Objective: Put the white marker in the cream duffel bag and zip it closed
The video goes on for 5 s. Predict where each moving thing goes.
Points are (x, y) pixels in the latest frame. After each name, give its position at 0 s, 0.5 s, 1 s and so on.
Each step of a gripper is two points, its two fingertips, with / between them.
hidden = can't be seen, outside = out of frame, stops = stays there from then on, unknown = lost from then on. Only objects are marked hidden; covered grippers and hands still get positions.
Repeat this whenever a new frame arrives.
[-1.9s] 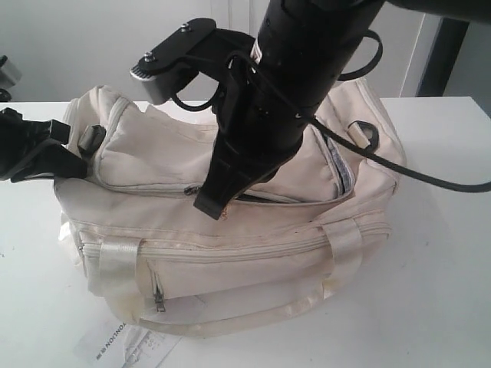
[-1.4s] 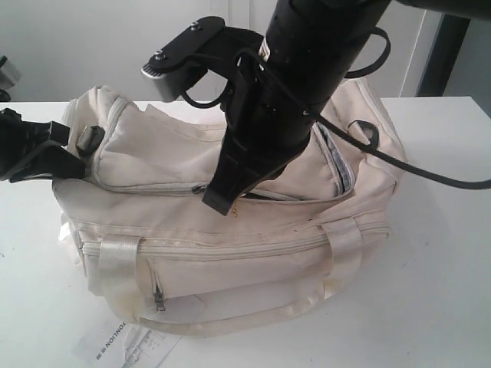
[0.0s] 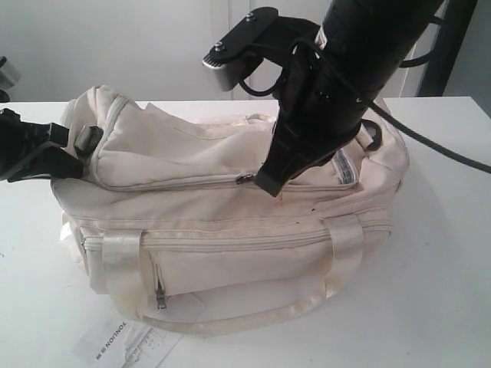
left gripper: (83, 163)/(81, 173) (82, 163)/(81, 173) (77, 161)/(76, 170) (134, 154)/(138, 180) (184, 153)/(193, 192) (203, 180)/(211, 209) (206, 192)/(208, 203) (208, 195)/(208, 202) stops
right gripper: (271, 182)/(278, 185) (292, 187)/(299, 190) (286, 189)/(294, 192) (284, 188)/(292, 191) (282, 186)/(290, 190) (278, 184)/(286, 187) (277, 184)/(285, 187) (279, 185)/(287, 188) (301, 180)/(308, 183) (319, 176)/(327, 179) (329, 172)/(337, 175)

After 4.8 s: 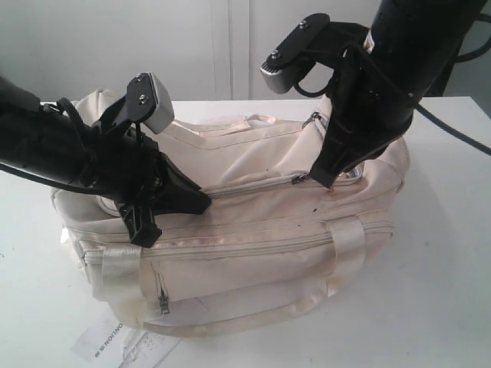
left gripper: (209, 197)/(209, 204) (209, 197)/(209, 204) (202, 190)/(205, 200) (196, 182)/(200, 196) (189, 175)/(196, 192) (212, 136)/(234, 172) (270, 126)/(293, 163) (287, 142)/(305, 173) (293, 160)/(303, 182) (297, 174)/(298, 181) (297, 170)/(298, 177)
right gripper: (323, 175)/(331, 178) (339, 168)/(347, 171) (343, 164)/(350, 167) (346, 159)/(353, 163) (350, 155)/(357, 159) (340, 146)/(346, 150) (353, 143)/(359, 146) (354, 140)/(360, 143) (354, 138)/(360, 142) (356, 140)/(362, 143) (367, 133)/(372, 137)

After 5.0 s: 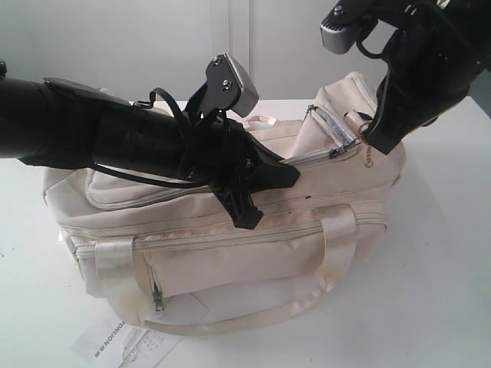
left gripper: (297, 170)/(298, 177) (297, 169)/(297, 176) (296, 168)/(297, 175) (295, 168)/(296, 175) (295, 168)/(296, 175) (291, 163)/(300, 183) (292, 139)/(316, 180) (313, 121)/(339, 157) (330, 129)/(352, 157) (332, 136)/(348, 154) (333, 143)/(338, 149)
right gripper: (367, 133)/(372, 137) (368, 131)/(373, 134) (369, 128)/(375, 132) (363, 127)/(369, 131) (353, 121)/(359, 125) (351, 111)/(356, 116) (364, 99)/(369, 104) (366, 87)/(371, 93) (366, 87)/(371, 93) (365, 86)/(370, 92) (354, 87)/(358, 94)

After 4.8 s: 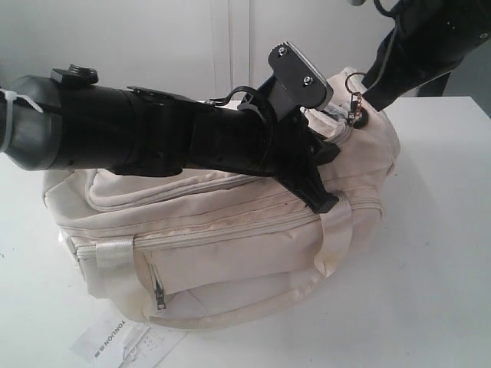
left gripper: (334, 144)/(339, 151) (332, 141)/(336, 147) (331, 135)/(335, 141) (329, 129)/(333, 135) (330, 129)/(340, 141) (335, 136)/(361, 165) (337, 145)/(367, 179) (332, 154)/(349, 174) (328, 164)/(331, 170) stops
right gripper: (364, 86)/(368, 92) (339, 90)/(343, 96) (338, 91)/(342, 97) (337, 92)/(342, 98) (344, 89)/(350, 97) (365, 80)/(373, 94) (372, 83)/(381, 99) (358, 106)/(367, 120) (344, 128)/(354, 140) (357, 118)/(364, 128) (358, 128)/(364, 159)

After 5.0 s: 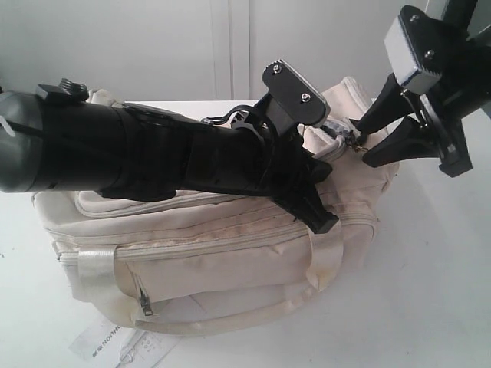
cream duffel bag: (217, 203) (216, 202) (216, 202) (215, 200) (215, 197) (222, 197) (232, 197) (234, 202) stops
left gripper: (328, 164)/(331, 170) (327, 162)/(330, 168) (326, 160)/(330, 165) (325, 155)/(329, 161) (323, 148)/(326, 154) (326, 152)/(333, 162) (331, 151)/(356, 181) (329, 150)/(361, 184) (339, 140)/(373, 174) (348, 144)/(375, 169) (359, 149)/(365, 156)
right gripper: (358, 128)/(364, 159) (354, 131)/(357, 146) (352, 119)/(354, 125) (349, 99)/(353, 105) (346, 96)/(350, 103) (357, 90)/(360, 97) (372, 93)/(376, 100) (365, 95)/(369, 102) (366, 106)/(371, 113) (370, 95)/(375, 102) (373, 88)/(377, 95)

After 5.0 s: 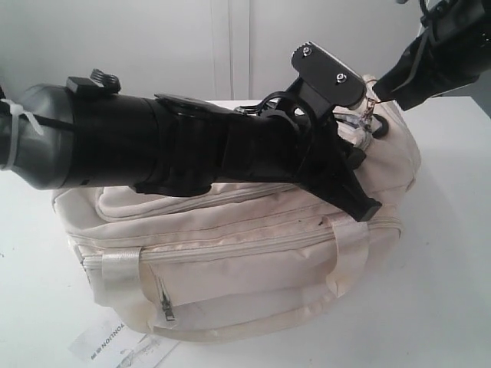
left gripper: (359, 149)/(365, 156) (354, 140)/(359, 145) (362, 146)/(367, 151) (346, 125)/(354, 131) (329, 104)/(340, 111) (289, 89)/(302, 97) (183, 94)/(192, 104) outside outside (106, 155)/(107, 166) outside
right gripper: (373, 88)/(377, 95) (364, 85)/(369, 92) (365, 77)/(370, 85) (362, 67)/(365, 75) (358, 56)/(361, 65) (365, 55)/(372, 66) (418, 86)/(438, 102) (465, 84)/(477, 101) outside outside outside

